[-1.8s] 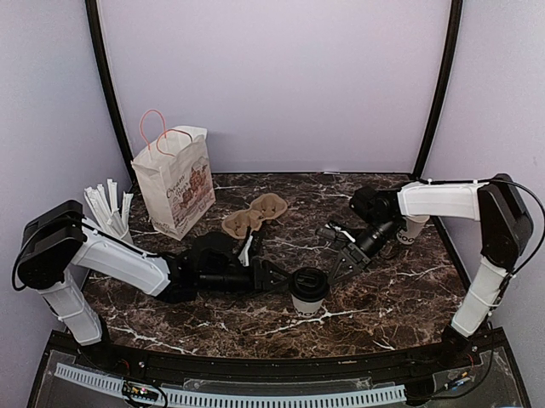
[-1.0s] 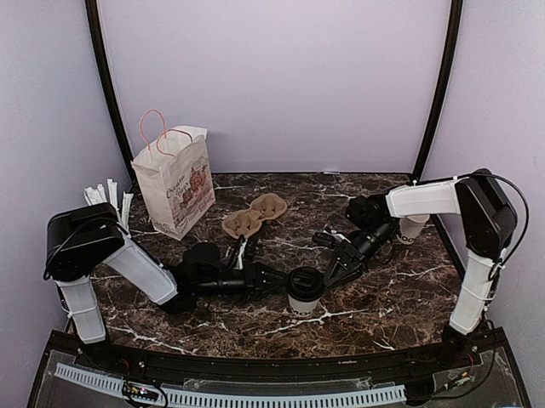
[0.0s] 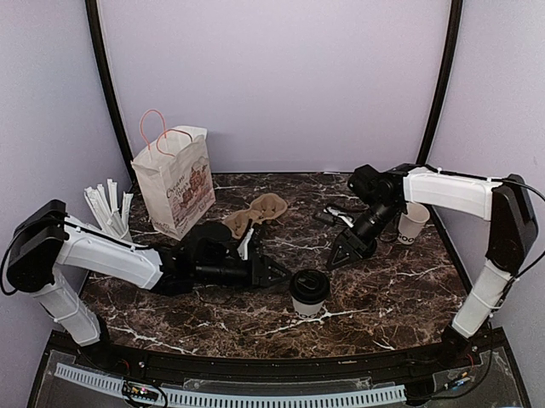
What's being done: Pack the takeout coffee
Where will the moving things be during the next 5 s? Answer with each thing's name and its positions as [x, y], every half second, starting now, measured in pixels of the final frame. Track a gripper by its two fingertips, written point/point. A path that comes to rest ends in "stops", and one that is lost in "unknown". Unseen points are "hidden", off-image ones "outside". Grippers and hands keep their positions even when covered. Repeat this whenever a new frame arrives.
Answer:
robot's left gripper: [281, 277]/[290, 274] [289, 265]/[303, 265] [296, 275]/[308, 276] [296, 277]/[307, 278] [297, 277]/[308, 278] [299, 277]/[309, 278] [301, 278]/[311, 278] [301, 278]/[311, 279] [301, 278]/[312, 278] [300, 273]/[309, 273] [305, 265]/[318, 267]
robot's right gripper: [328, 268]/[334, 262] [334, 275]/[337, 262] [329, 291]/[327, 282] [328, 307]/[326, 301] [331, 305]/[329, 298] [327, 300]/[324, 291] [325, 302]/[322, 294] [329, 308]/[325, 300] [328, 306]/[325, 297] [317, 303]/[316, 298] [327, 299]/[324, 289]

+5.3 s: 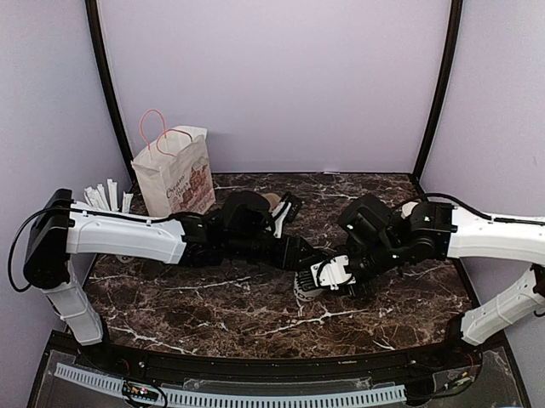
white coffee cup with black lid: [312, 278] [324, 311] [335, 319] [324, 318] [319, 317] [314, 314] [312, 310] [307, 297] [303, 287] stops
robot's left gripper: [304, 253]/[318, 256] [298, 259]/[311, 261] [281, 262]/[297, 266] [268, 287]/[284, 294] [280, 304]/[299, 309] [291, 317]/[316, 325] [299, 315]/[321, 322] [303, 301]/[315, 315] [289, 282]/[299, 306] [293, 284]/[301, 310] [296, 287]/[303, 314]
robot's right gripper: [326, 293]/[322, 281] [323, 284]/[321, 271] [330, 288]/[326, 264] [348, 315]/[342, 286] [343, 319]/[340, 291] [337, 311]/[336, 285] [338, 299]/[340, 275] [341, 270]/[341, 242] [339, 273]/[330, 248] [327, 276]/[316, 250] [325, 285]/[312, 261]

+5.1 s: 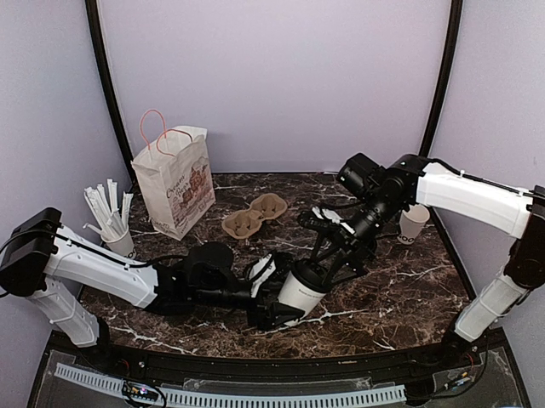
white coffee cup with black lid: [302, 291] [301, 295] [303, 290] [314, 271] [333, 245] [355, 218] [364, 209] stops
robot's left gripper: [296, 287]/[303, 314] [294, 289]/[302, 316] [293, 287]/[303, 315] [285, 274]/[304, 303] [273, 278]/[294, 305] [272, 281]/[292, 306] [268, 279]/[289, 304] [264, 281]/[286, 305] [260, 253]/[288, 278] [188, 171]/[217, 179] [155, 132]/[187, 131]
robot's right gripper: [325, 286]/[312, 263] [324, 290]/[311, 268] [319, 286]/[310, 267] [322, 276]/[317, 256] [339, 224]/[345, 207] [355, 199]/[365, 185] [362, 204]/[373, 189] [361, 206]/[376, 190] [362, 198]/[377, 181] [360, 229]/[370, 211] [357, 240]/[363, 222]

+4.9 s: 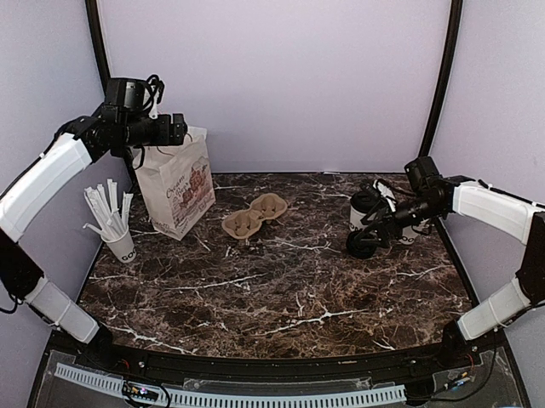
white paper bag with orange handles: [175, 181] [177, 181] [180, 179] [189, 151] [256, 150] [296, 204] [307, 242] [309, 257] [310, 267] stops
robot's left gripper: [154, 131]/[187, 130] [172, 153]/[194, 154] [184, 162]/[189, 163] [179, 131]/[180, 131] [225, 119]/[226, 120] [276, 183]/[276, 183] [285, 224]/[285, 225] [284, 220]/[284, 239] [219, 146]/[227, 192] [215, 185]/[233, 192] [220, 210]/[237, 209]
robot's right gripper: [357, 240]/[363, 222] [357, 242]/[363, 223] [356, 244]/[363, 225] [356, 244]/[363, 227] [363, 234]/[373, 216] [386, 216]/[398, 197] [389, 230]/[402, 211] [394, 225]/[407, 205] [398, 226]/[411, 206] [401, 226]/[416, 210] [403, 232]/[418, 216]

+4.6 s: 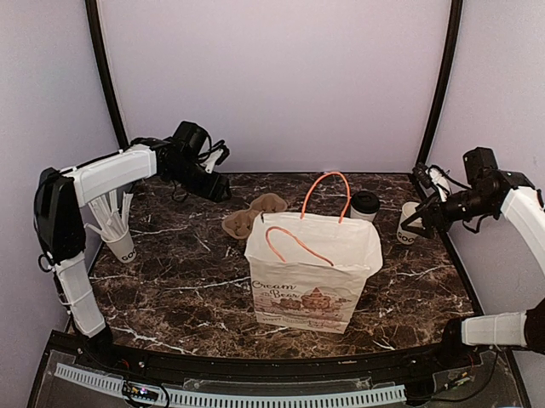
brown cardboard cup carrier: [255, 216] [255, 216] [254, 216] [229, 234] [215, 252] [214, 253] [214, 253] [214, 253] [215, 253] [216, 252] [229, 202]
robot's left gripper: [212, 191]/[231, 197] [222, 213]/[238, 211] [224, 227]/[235, 226] [206, 247]/[213, 248] [183, 253]/[195, 254] [209, 241]/[222, 243] [207, 249]/[221, 252] [210, 252]/[222, 254] [210, 253]/[223, 255] [214, 252]/[224, 255] [217, 207]/[226, 209]
robot's right gripper: [403, 226]/[417, 210] [403, 231]/[417, 216] [394, 216]/[405, 204] [393, 215]/[403, 203] [393, 215]/[403, 203] [393, 217]/[404, 204] [393, 219]/[404, 206] [393, 222]/[403, 209] [393, 221]/[403, 209] [393, 221]/[403, 209] [387, 218]/[397, 203]

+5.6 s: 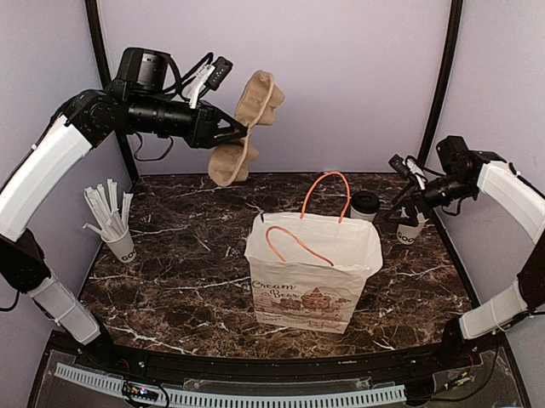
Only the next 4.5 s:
white paper bag with orange handles: [310, 269] [310, 269] [315, 270] [317, 270] [317, 269] [316, 266] [315, 265] [315, 266] [307, 276] [296, 246]
brown cardboard cup carrier: [247, 128] [291, 197] [280, 227] hidden hidden hidden hidden [299, 263] [294, 269] [290, 264]
robot's left gripper: [239, 128]/[246, 132] [286, 155]/[287, 166] [305, 177]/[305, 188] [269, 169]/[277, 187] [265, 212]/[281, 221] [282, 210]/[292, 222] [278, 212]/[278, 212] [264, 247]/[264, 247] [276, 264]/[276, 264] [261, 206]/[261, 206]
robot's right gripper: [384, 218]/[393, 203] [384, 220]/[393, 205] [384, 221]/[393, 206] [386, 217]/[394, 200] [382, 208]/[388, 186] [383, 210]/[390, 187] [382, 212]/[389, 189] [378, 218]/[386, 197] [378, 218]/[386, 198] [374, 208]/[388, 192]

